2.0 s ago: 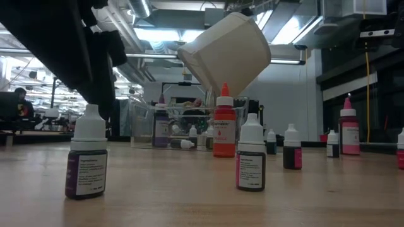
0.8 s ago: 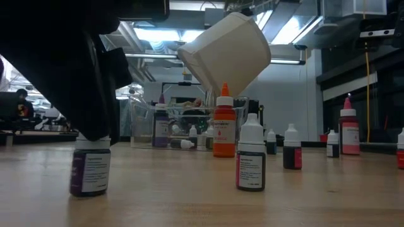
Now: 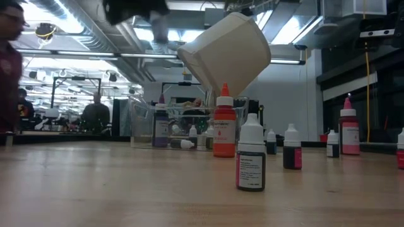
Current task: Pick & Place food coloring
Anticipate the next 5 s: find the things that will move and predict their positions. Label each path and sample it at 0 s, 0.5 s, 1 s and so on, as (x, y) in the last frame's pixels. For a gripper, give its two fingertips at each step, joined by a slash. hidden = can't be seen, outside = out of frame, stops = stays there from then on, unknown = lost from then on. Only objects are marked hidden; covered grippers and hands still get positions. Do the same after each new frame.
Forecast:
small purple food coloring bottle: (159, 28) (177, 25) (179, 66) (185, 94) (187, 118) (186, 127) (185, 130) (184, 133) stops
robot's left gripper: (163, 25)/(164, 19) (177, 21)/(179, 17) (183, 63)/(183, 61) (184, 95)/(184, 94) (190, 114)/(190, 114) (188, 122)/(188, 122) (187, 125)/(187, 125) (187, 126)/(186, 127) (186, 122)/(185, 122) (181, 64)/(178, 63) (180, 11)/(177, 7)

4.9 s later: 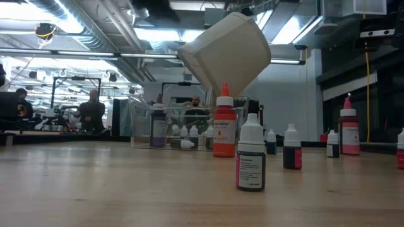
large orange food coloring bottle: (224, 124) (224, 124) (224, 124) (224, 124) (224, 124) (216, 103) (205, 77) (195, 51) (185, 75) (184, 104) (180, 119)
robot's left gripper: (179, 23)/(176, 20) (189, 2)/outside (222, 43)/(228, 35) (211, 90)/(221, 85) (219, 105)/(231, 101) (220, 111)/(229, 109) (226, 93)/(232, 90) (199, 30)/(204, 26) (184, 65)/(188, 65) (184, 96)/(187, 97) (183, 103)/(187, 105)

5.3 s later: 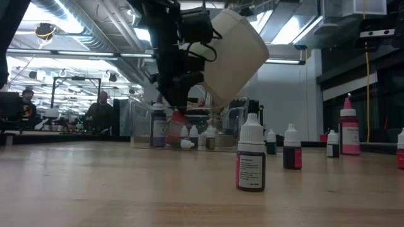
robot's left gripper: (178, 111)/(183, 113) (178, 109)/(184, 112) (180, 72)/(188, 74) (136, 16)/(145, 12) (134, 31)/(137, 24) (126, 56)/(126, 56) (106, 53)/(106, 53) (106, 64)/(106, 63) stops
robot's right gripper: outside outside outside outside outside outside outside outside (332, 41)/(329, 43) (322, 39)/(320, 41) (315, 27)/(314, 29)

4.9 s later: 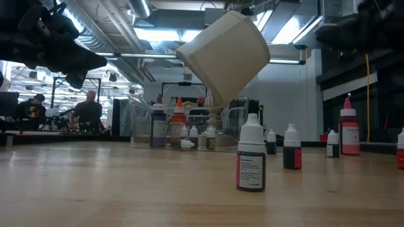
small teal food coloring bottle: (271, 143) (271, 143) (271, 143) (271, 143) (271, 143) (271, 143) (257, 108) (242, 69) (226, 88) (220, 115) (219, 123)
robot's right gripper: (318, 39)/(316, 41) (288, 45)/(286, 48) (272, 106)/(275, 112) (265, 141)/(271, 143) (265, 143)/(269, 145) (267, 144)/(269, 145) (252, 116)/(254, 118) (244, 64)/(244, 66) (226, 87)/(226, 89) (216, 113)/(216, 114) (217, 127)/(217, 128)

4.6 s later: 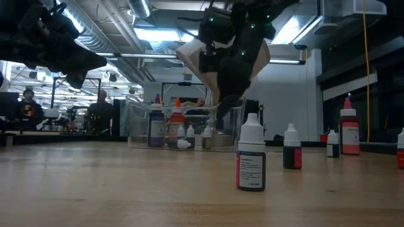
small teal food coloring bottle: (220, 120) (219, 124) (219, 128) (219, 132) (220, 137) stops
robot's right gripper: (217, 119)/(217, 120) (217, 127)/(217, 128) (217, 126)/(217, 127) (216, 125)/(217, 127) (217, 135)/(218, 137) (217, 135)/(218, 137) (219, 119)/(219, 121) (241, 86)/(241, 88) (309, 75)/(309, 77) (332, 118)/(331, 121) (324, 130)/(325, 130)

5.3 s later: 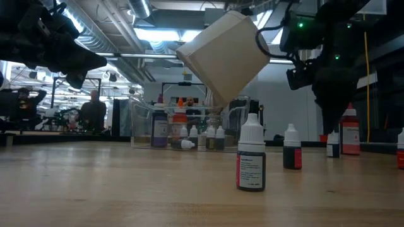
small dark bottle with white label: (333, 144) (333, 144) (333, 144) (297, 109) (262, 75) (234, 75) (211, 99) (204, 118) (204, 126) (203, 131) (203, 135)
robot's right gripper: (326, 137)/(326, 138) (328, 144)/(328, 144) (328, 144)/(328, 144) (305, 124)/(306, 125) (266, 63)/(266, 66) (219, 69)/(219, 71) (206, 98)/(206, 99) (202, 112)/(203, 113) (202, 131)/(203, 131) stops

